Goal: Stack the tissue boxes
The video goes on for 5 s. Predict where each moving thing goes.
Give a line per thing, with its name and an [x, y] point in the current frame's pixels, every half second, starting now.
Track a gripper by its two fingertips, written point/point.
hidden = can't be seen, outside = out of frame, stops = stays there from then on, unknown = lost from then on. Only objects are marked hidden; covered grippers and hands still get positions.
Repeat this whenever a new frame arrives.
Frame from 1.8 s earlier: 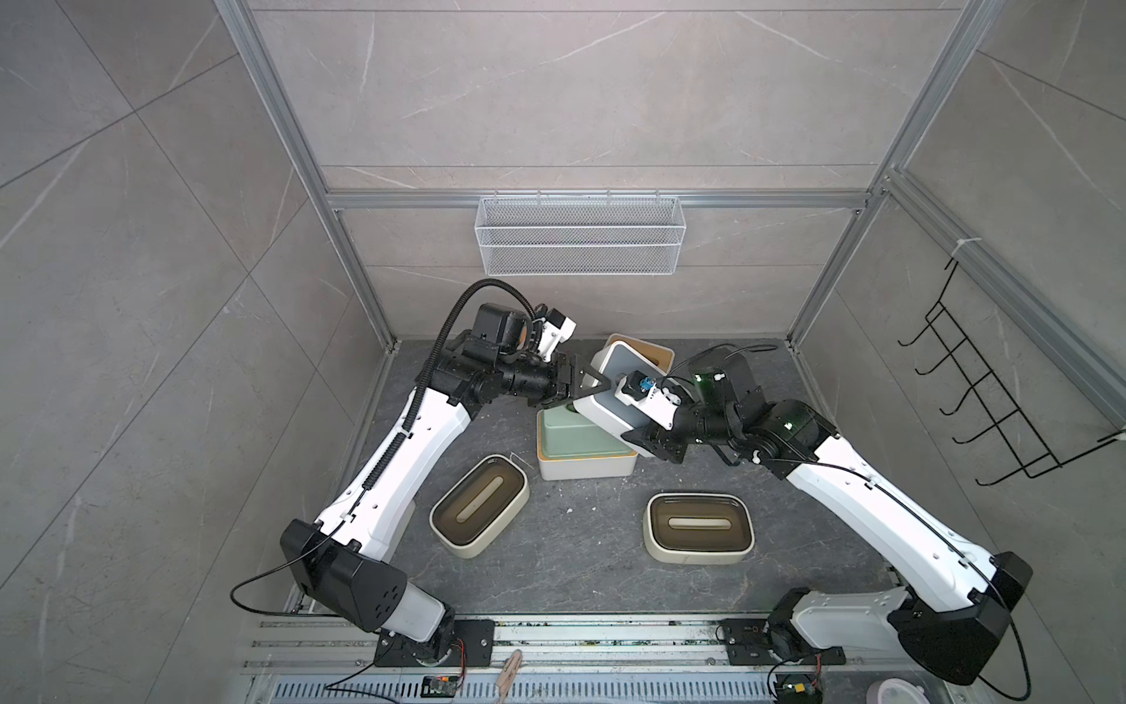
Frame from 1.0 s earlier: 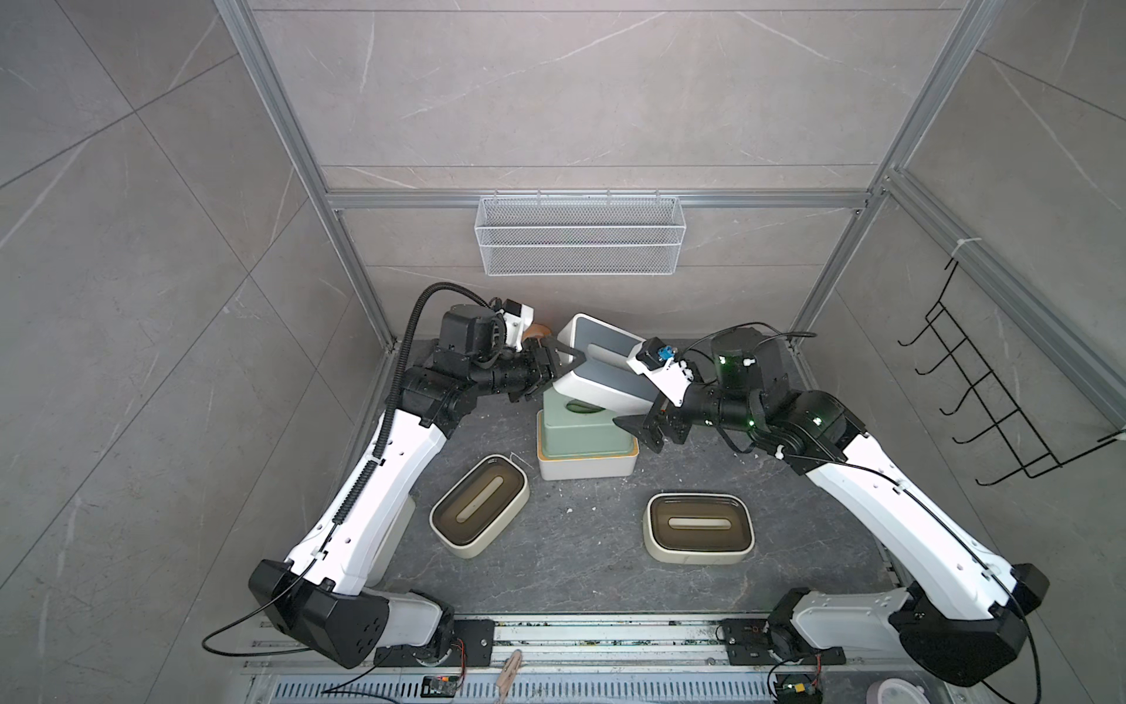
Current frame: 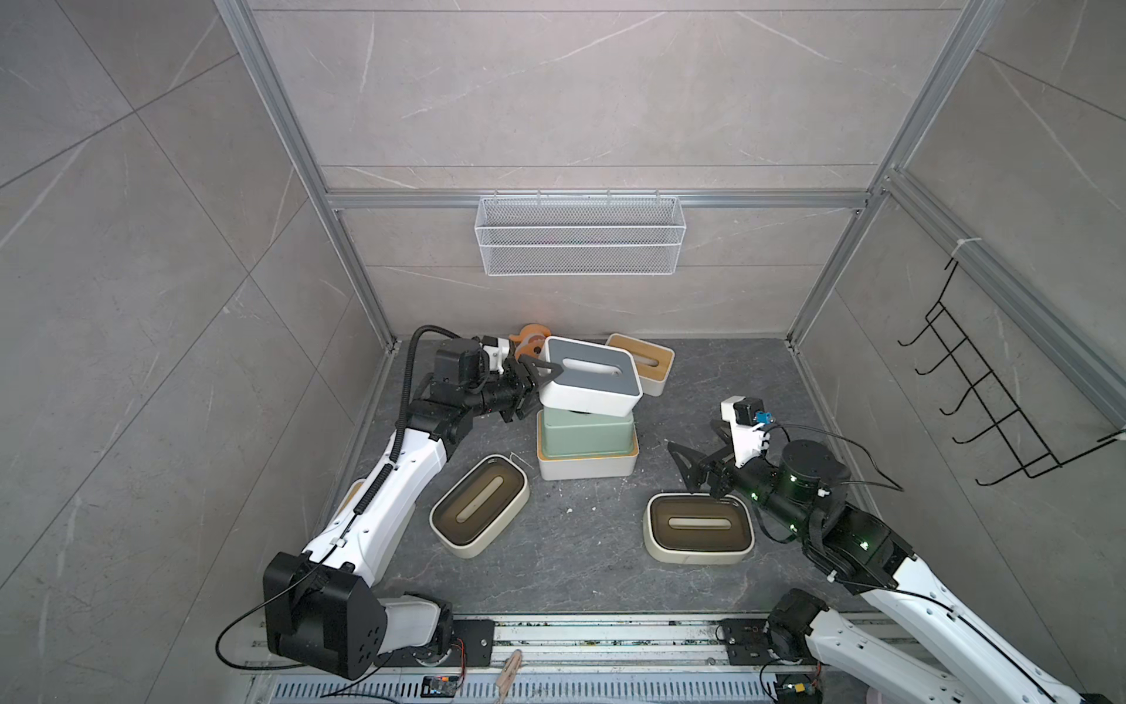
white tissue box with grey lid: [589, 375] [589, 383] stops
robot's left gripper: [550, 390]/[561, 370] [551, 399]/[561, 379] [549, 400]/[560, 381] [544, 412]/[561, 386] [535, 419]/[557, 392] [519, 410]/[551, 383] [518, 409]/[551, 385] [528, 398]/[559, 374] [535, 395]/[565, 372] [539, 386]/[569, 362] [541, 381]/[571, 357]
robot's right gripper: [669, 444]/[710, 423] [678, 455]/[716, 434] [675, 461]/[710, 440] [661, 461]/[697, 442] [651, 447]/[684, 431] [637, 428]/[669, 422] [612, 408]/[642, 413] [609, 402]/[638, 408] stops

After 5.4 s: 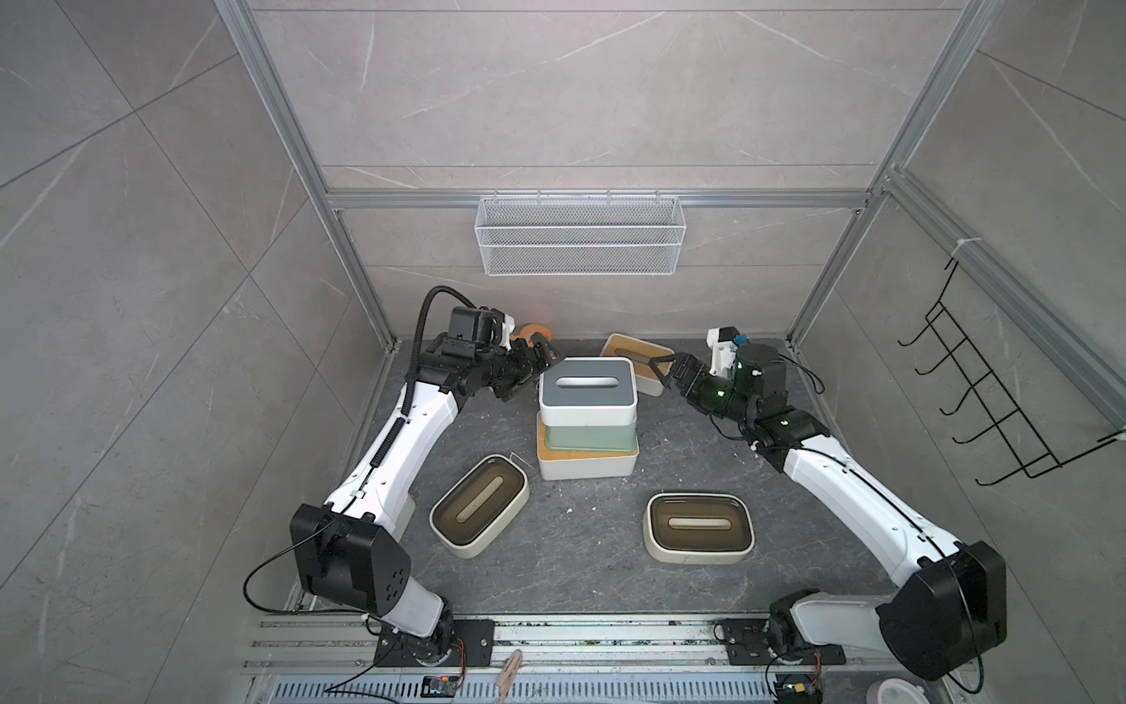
robot's left gripper: [534, 380]/[564, 356] [536, 383]/[566, 359] [536, 380]/[567, 357] [541, 379]/[570, 356] [544, 379]/[573, 355] [545, 373]/[574, 349] [513, 384]/[544, 360] [516, 391]/[549, 373] [535, 389]/[568, 375] stops
robot's right gripper: [650, 362]/[675, 381] [634, 352]/[648, 376] [643, 363]/[646, 374] [635, 377]/[637, 385] [628, 379]/[631, 386] [622, 383]/[624, 389] [646, 374]/[652, 382] [642, 385]/[650, 391] [635, 392]/[644, 397] stops

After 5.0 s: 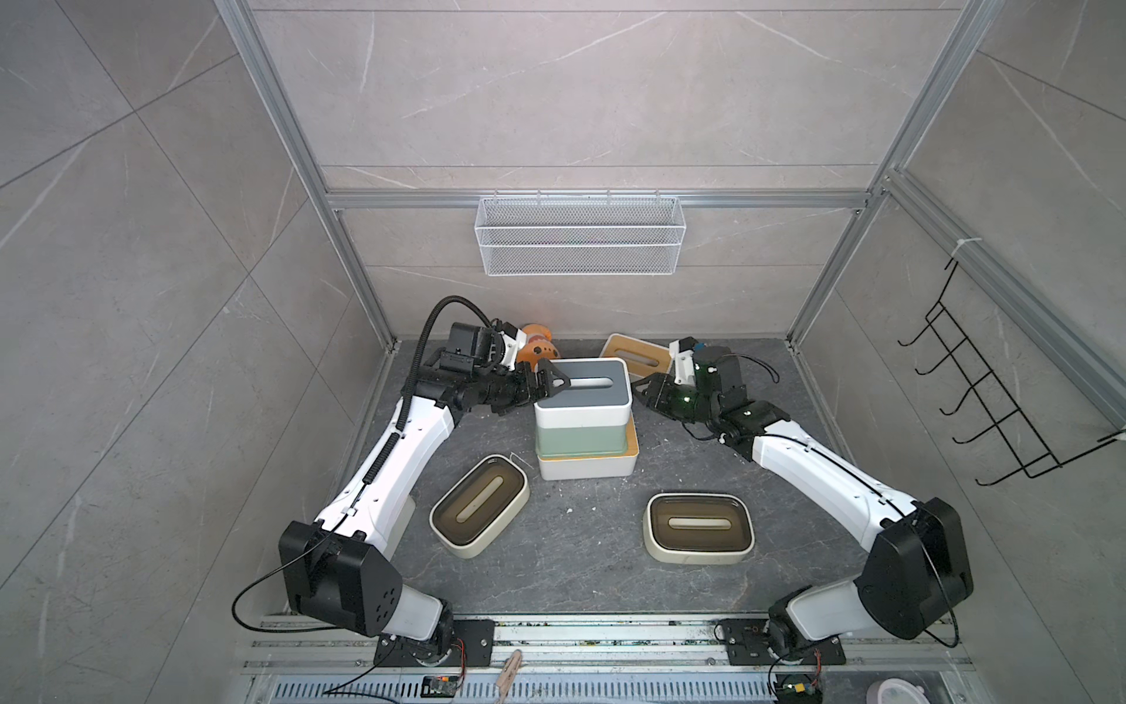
robot's left gripper: [535, 397]/[570, 383] [492, 393]/[532, 387] [489, 416]/[530, 415] stops
robot's right gripper: [630, 386]/[643, 393] [653, 342]/[685, 354] [641, 344]/[677, 347] [638, 342]/[672, 352] [651, 356]/[684, 369] [661, 364]/[693, 376] [666, 370]/[701, 378] [673, 370]/[710, 375] [685, 367]/[728, 372] [692, 390]/[734, 393] [669, 366]/[706, 364]

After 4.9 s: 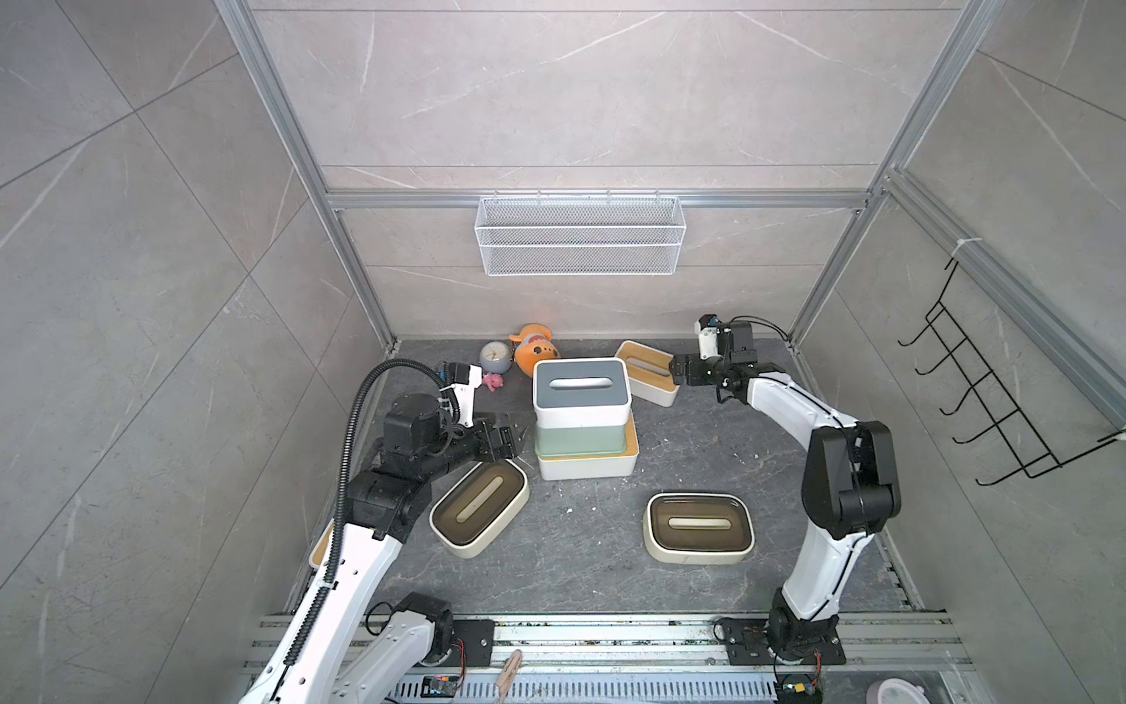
white tissue box with wooden lid: [647, 373] [647, 373] [647, 373] [647, 373] [653, 375] [676, 384] [697, 392] [709, 396] [716, 398] [716, 400] [709, 410]
robot's right gripper: [670, 366]/[707, 364] [670, 368]/[707, 367] [671, 372]/[709, 371] [667, 367]/[704, 367] [664, 372]/[702, 372] [695, 382]/[735, 388] [719, 386]/[761, 398] [698, 405]/[739, 406] [695, 397]/[735, 395] [689, 406]/[728, 404] [677, 421]/[709, 418]

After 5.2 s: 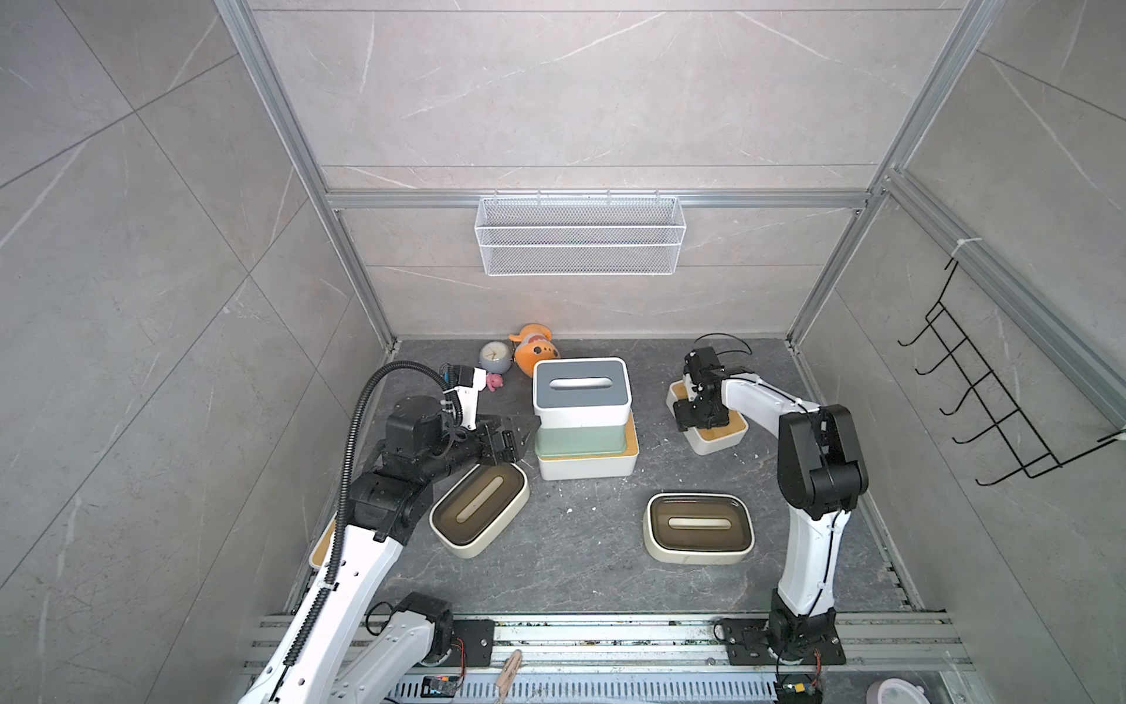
white tissue box with wooden lid: [706, 414] [708, 412] [715, 391] [719, 367] [677, 393] [652, 404] [647, 410] [647, 410] [638, 401] [603, 365] [572, 336]
robot's left gripper: [501, 419]/[539, 421] [501, 419]/[539, 421] [501, 419]/[539, 421] [503, 420]/[540, 423] [549, 397]/[582, 400] [583, 393]/[619, 396] [601, 404]/[632, 407] [607, 407]/[631, 406] [602, 405]/[624, 401] [577, 374]/[601, 364] [524, 349]/[538, 328]
robot's right gripper: [679, 425]/[707, 422] [681, 428]/[700, 425] [687, 395]/[709, 394] [693, 376]/[716, 372] [651, 427]/[669, 410] [638, 451]/[654, 427] [634, 459]/[648, 433] [634, 459]/[648, 433] [625, 451]/[646, 413] [642, 413]/[686, 366] [642, 423]/[685, 386]

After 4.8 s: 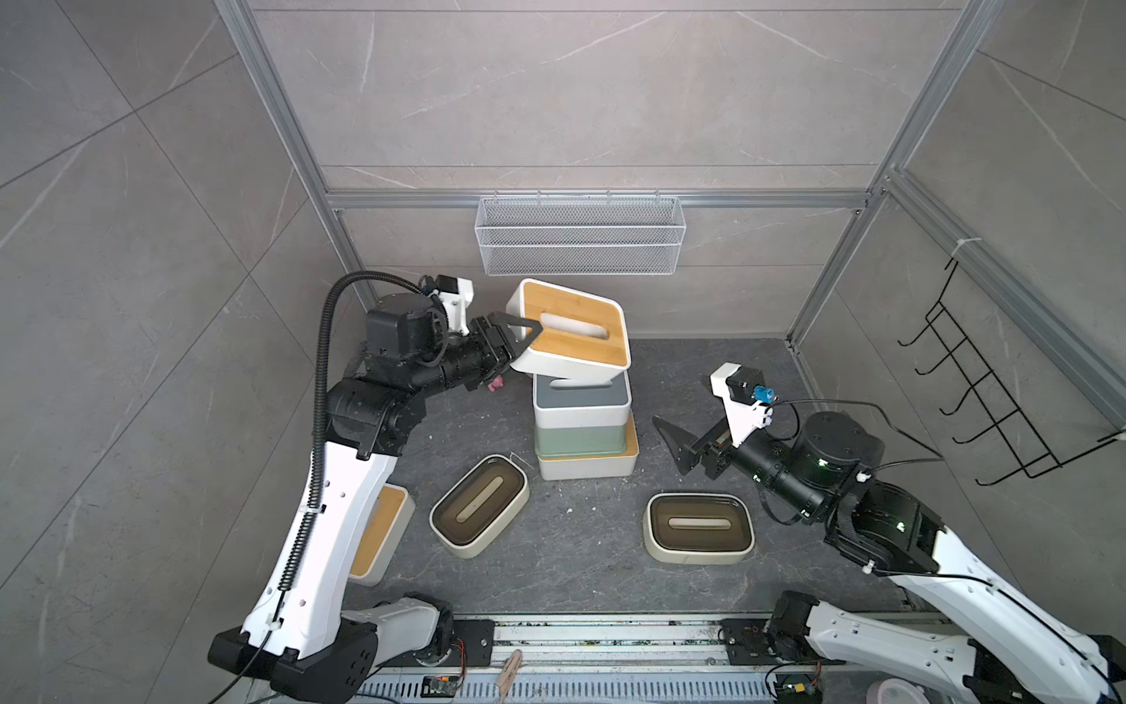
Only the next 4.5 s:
white tissue box with wooden lid: [568, 331] [576, 343] [584, 355] [589, 363] [589, 363] [588, 370] [582, 377] stops
robot's left gripper: [523, 346]/[541, 328] [538, 356]/[550, 334] [546, 363]/[557, 340] [548, 376]/[559, 354] [548, 377]/[559, 355] [544, 389]/[560, 362] [530, 397]/[548, 370] [518, 390]/[537, 362] [519, 375]/[544, 345] [528, 368]/[549, 336]
robot's right gripper: [653, 418]/[699, 379] [660, 407]/[696, 388] [663, 392]/[686, 387] [658, 391]/[679, 391] [650, 393]/[671, 394] [639, 394]/[662, 391] [629, 394]/[655, 389] [627, 386]/[655, 382] [614, 379]/[643, 379] [605, 381]/[635, 382]

